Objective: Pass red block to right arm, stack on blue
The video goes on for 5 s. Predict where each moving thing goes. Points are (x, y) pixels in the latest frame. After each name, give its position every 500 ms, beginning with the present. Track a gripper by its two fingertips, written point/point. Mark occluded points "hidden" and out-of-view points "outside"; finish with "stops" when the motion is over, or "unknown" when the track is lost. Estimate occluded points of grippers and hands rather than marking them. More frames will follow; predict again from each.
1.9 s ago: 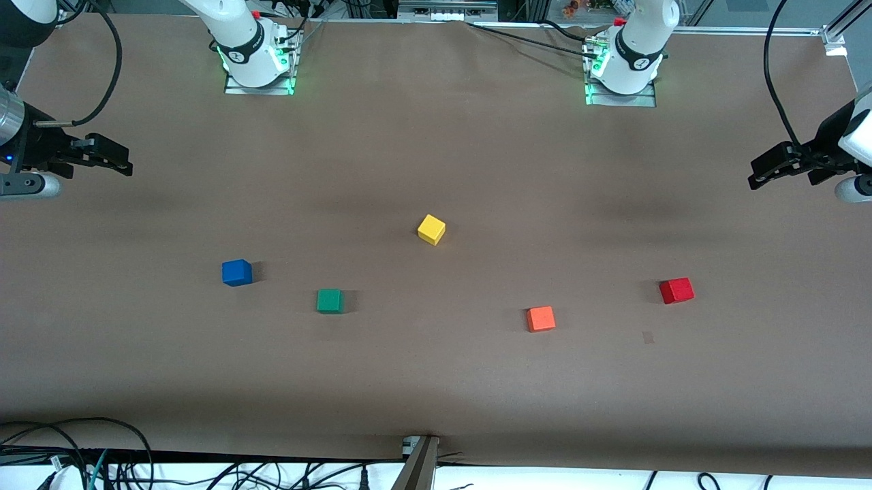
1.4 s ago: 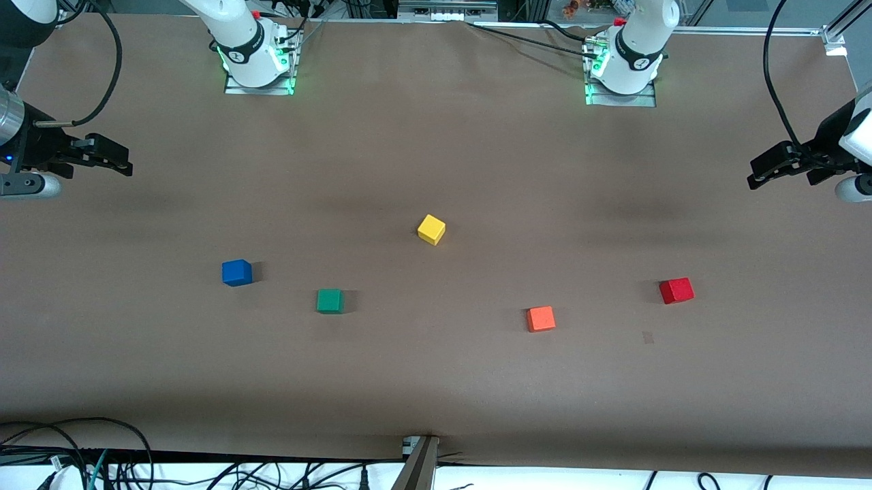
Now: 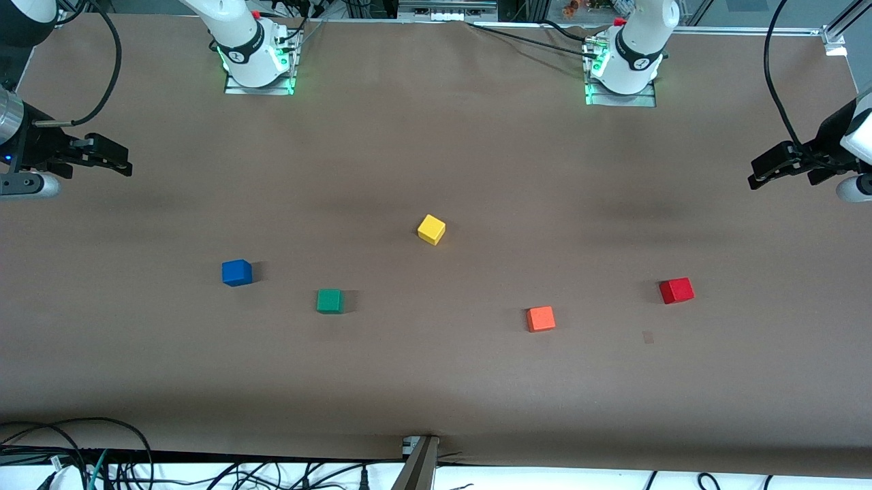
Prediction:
robot's left gripper: (752, 183)/(807, 179) (752, 183)/(807, 179) (752, 183)/(807, 179) (748, 184)/(801, 180) (749, 190)/(799, 187) (726, 210)/(772, 207) (714, 236)/(756, 230) (676, 288)/(710, 278) (675, 296)/(709, 284) stops

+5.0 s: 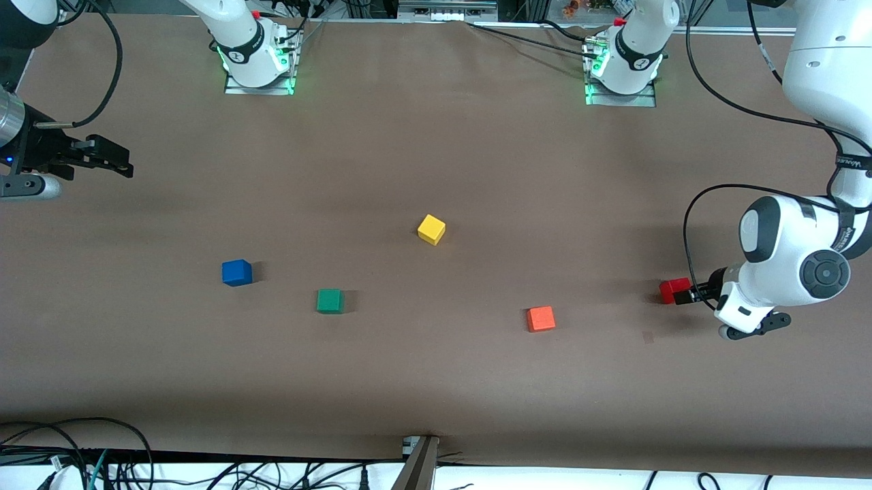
robot's left gripper: (677, 296)/(713, 286) (697, 283)/(738, 287) (738, 268)/(773, 288) (746, 258)/(765, 290) (709, 254)/(718, 290) (700, 260)/(708, 295) (683, 264)/(691, 300) (669, 270)/(677, 304) (666, 273)/(674, 308) (651, 275)/(658, 310) (648, 281)/(653, 306)
robot's right gripper: (75, 175)/(129, 173) (97, 184)/(149, 180) (102, 187)/(154, 183) (105, 189)/(156, 185) stops

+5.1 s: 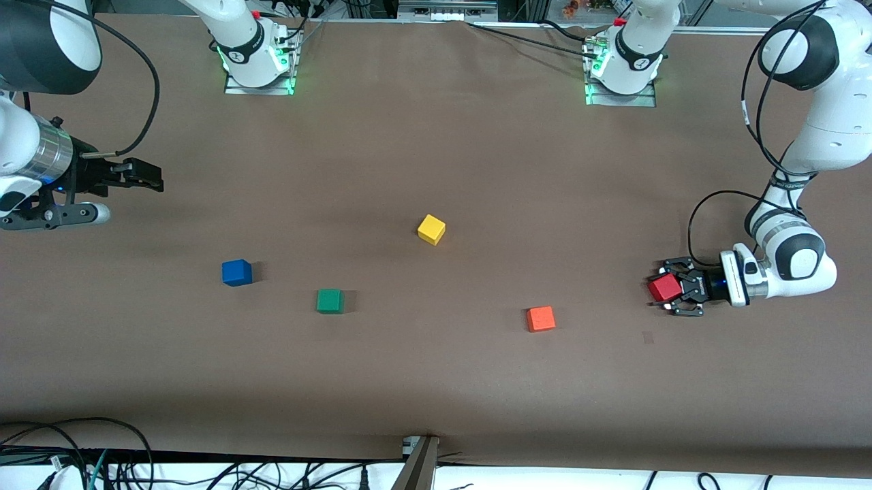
red block: (665, 287) (636, 284) (590, 282) (500, 284) (410, 270) (363, 256) (353, 255) stops
robot's left gripper: (647, 282)/(652, 305) (622, 277)/(623, 300) (579, 269)/(576, 296) (480, 279)/(479, 306) (380, 253)/(383, 282) (336, 242)/(342, 271) stops
robot's right gripper: (108, 191)/(159, 187) (109, 192)/(159, 187) (123, 193)/(171, 187) (185, 198)/(221, 189) (259, 210)/(278, 203) (295, 220)/(303, 218) (315, 224)/(316, 225) (328, 234)/(326, 240) (336, 234)/(334, 239) (345, 237)/(344, 244) (354, 243)/(354, 250)

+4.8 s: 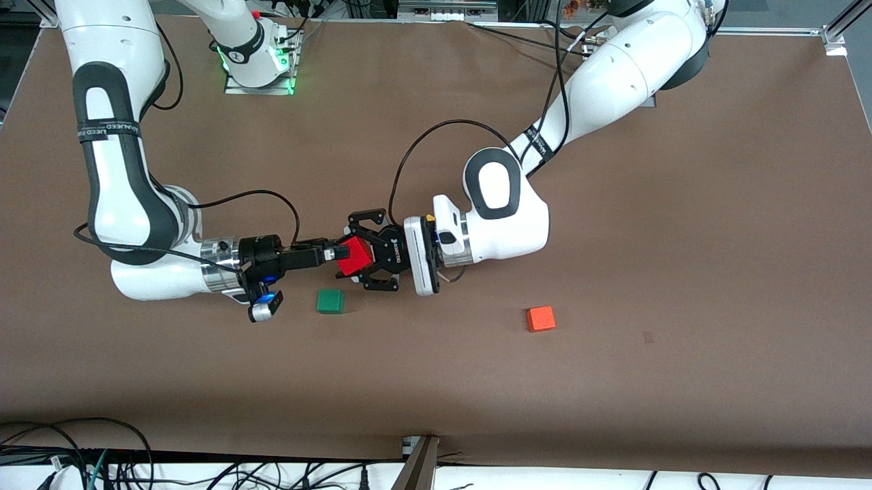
red block: (353, 255) (353, 255) (352, 256) (346, 260) (333, 261) (295, 264) (241, 271) (215, 267) (219, 257) stops
robot's left gripper: (329, 243)/(336, 273) (329, 244)/(336, 273) (329, 244)/(336, 273) (339, 244)/(350, 290) (388, 263)/(397, 315) (514, 283)/(511, 337) (610, 248)/(603, 295) (670, 215)/(680, 261) (704, 171)/(735, 215) (716, 154)/(758, 194) (722, 158)/(763, 200)
robot's right gripper: (350, 242)/(350, 249) (359, 245)/(358, 249) (358, 245)/(358, 249) (352, 251)/(352, 255) (339, 253)/(344, 254) (287, 264)/(303, 258) (222, 270)/(246, 263) (203, 270)/(228, 263) (208, 258)/(232, 252) stops

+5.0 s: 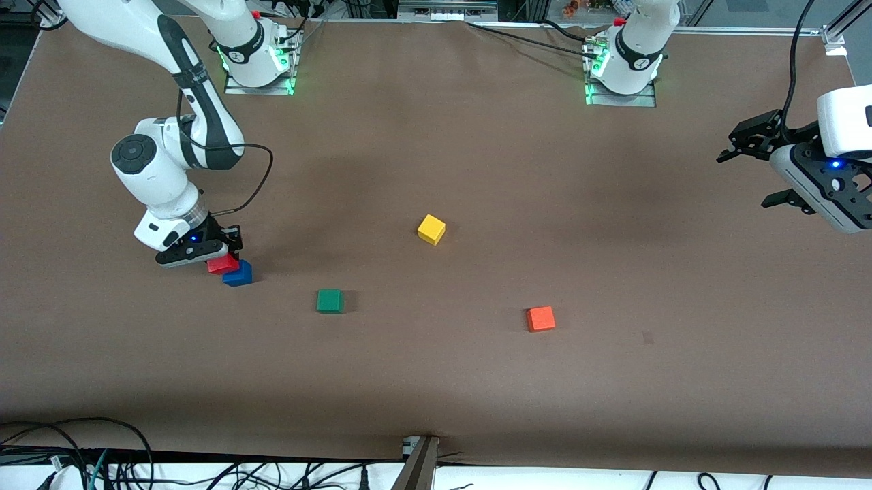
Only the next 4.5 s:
robot's left gripper: (722, 158)/(763, 199) (708, 160)/(757, 196) (690, 180)/(745, 190) (713, 170)/(769, 174) (754, 166)/(812, 167) stops
robot's right gripper: (211, 263)/(234, 258) (212, 263)/(235, 258) (214, 263)/(237, 259) (215, 265)/(238, 260) (214, 266)/(240, 260) (198, 267)/(238, 258) (166, 248)/(211, 239) (133, 223)/(182, 213) (108, 192)/(161, 182) (71, 173)/(128, 165)

